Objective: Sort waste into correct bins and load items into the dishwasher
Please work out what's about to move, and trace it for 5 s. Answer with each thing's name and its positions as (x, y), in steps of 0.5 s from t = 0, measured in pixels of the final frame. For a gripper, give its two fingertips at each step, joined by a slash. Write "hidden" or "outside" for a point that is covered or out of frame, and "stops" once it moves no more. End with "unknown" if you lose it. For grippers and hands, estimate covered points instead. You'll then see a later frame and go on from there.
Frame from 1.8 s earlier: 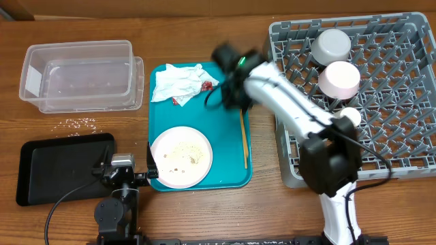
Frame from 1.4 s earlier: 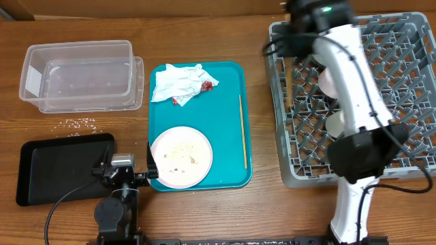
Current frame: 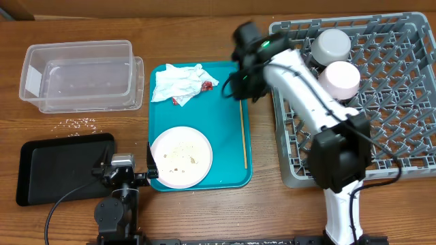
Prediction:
wooden chopstick: (243, 131) (243, 131) (241, 133) (281, 85) (300, 63) (293, 71) hidden hidden hidden hidden hidden
robot's left gripper: (110, 146)/(147, 144) (110, 146)/(147, 144) (110, 146)/(147, 144) (110, 146)/(147, 144) (110, 146)/(147, 144) (110, 146)/(147, 144) (110, 146)/(147, 144) (110, 146)/(147, 144) (128, 139)/(164, 144) (150, 135)/(182, 160) (152, 105)/(182, 110)
robot's right gripper: (235, 99)/(247, 97) (235, 126)/(246, 125) (241, 131)/(242, 131) (268, 69)/(269, 69) (305, 54)/(306, 54) (286, 69)/(299, 69) (320, 47)/(354, 60) (435, 64)/outside (431, 61)/outside stops

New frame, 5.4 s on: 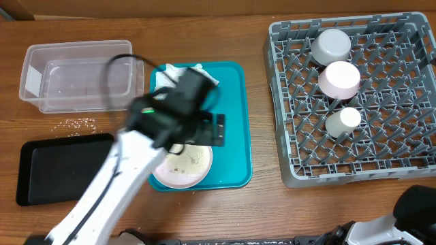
pale pink plate: (181, 157) (181, 157) (181, 157) (181, 157) (180, 158) (175, 154) (169, 148) (138, 136) (96, 134) (74, 141) (81, 149)
rice and food scraps: (184, 157) (184, 157) (184, 157) (184, 157) (184, 157) (181, 155) (176, 150) (146, 139) (103, 138) (77, 150) (83, 164)
robot's left gripper: (179, 130)/(218, 131) (207, 138)/(231, 137) (208, 144)/(223, 142) (203, 140)/(213, 137) (204, 148)/(208, 147) (206, 150)/(206, 149) (198, 142)/(198, 142) (181, 130)/(181, 130) (125, 112)/(126, 111) (95, 114)/(95, 114) (91, 120)/(91, 120)

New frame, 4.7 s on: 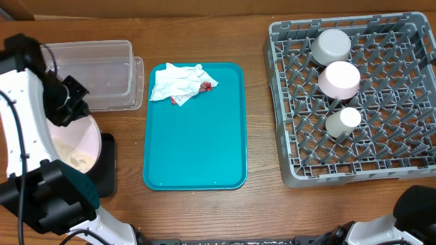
pale pink plate: (69, 144) (89, 153) (85, 150) (66, 147) (52, 145) (58, 152) (104, 133) (146, 133) (177, 140) (189, 149) (193, 154)
rice and food scraps: (70, 156) (91, 170) (88, 177) (83, 177) stops
robot's left gripper: (90, 114)/(91, 114) (95, 125)/(95, 125) (77, 125)/(77, 125) (47, 131)/(46, 131) (36, 130)/(36, 130) (43, 136)/(43, 136) (93, 113)/(93, 113) (182, 115)/(182, 115) (206, 132)/(206, 132) (219, 149)/(219, 149) (210, 147)/(235, 147)

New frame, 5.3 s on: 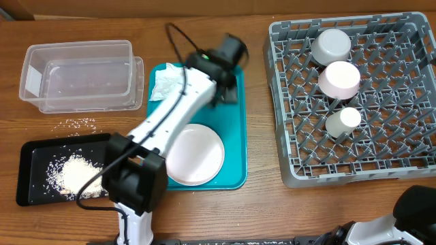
white paper napkin: (175, 82) (175, 82) (175, 82) (174, 80) (167, 71) hidden hidden hidden (91, 78) stops
robot's left gripper: (207, 96)/(227, 95) (190, 69)/(209, 76) (188, 83)/(201, 93) (185, 87)/(185, 87) (183, 75)/(184, 75) (155, 51)/(155, 51) (94, 45)/(94, 45) (80, 56)/(101, 42) (151, 57)/(173, 56) (188, 78)/(209, 85) (192, 86)/(207, 95)

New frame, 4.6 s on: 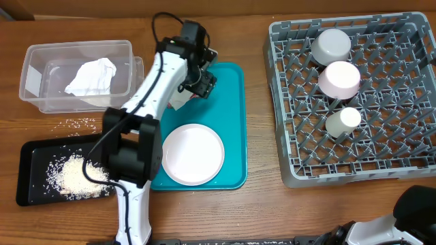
white paper napkin: (183, 86) (183, 86) (183, 86) (183, 86) (170, 83) (138, 76) (106, 69) (90, 70) (84, 75) (80, 73) (80, 72)
red wrapper: (188, 97) (188, 97) (188, 97) (188, 97) (177, 91) (150, 77) (123, 63) (108, 62) (103, 70) stops
robot's left gripper: (190, 83)/(209, 92) (192, 85)/(207, 94) (194, 89)/(205, 96) (194, 84)/(203, 90) (197, 89)/(199, 91) (190, 69)/(190, 69) (117, 31)/(117, 30) (63, 50)/(63, 50) (65, 72)/(75, 45) (21, 76)/(28, 40) (0, 133)/outside

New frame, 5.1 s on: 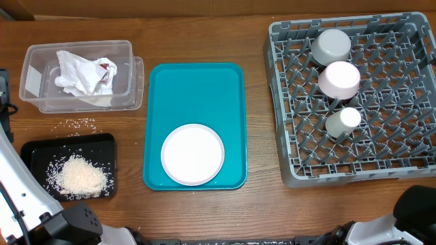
pale pink plate: (193, 154) (193, 154) (193, 154) (193, 154) (193, 154) (193, 154) (193, 146) (251, 56) (305, 27) (299, 39) (294, 50)
robot's right gripper: (431, 61)/outside (433, 56)/outside (338, 60)/(364, 79) (218, 119)/(246, 107) (201, 144)/(220, 133) (211, 146)/(222, 140) (222, 129)/(222, 129) (285, 53)/(285, 53) (338, 28)/(339, 28) (334, 36)/(334, 36) (295, 46)/(329, 40)

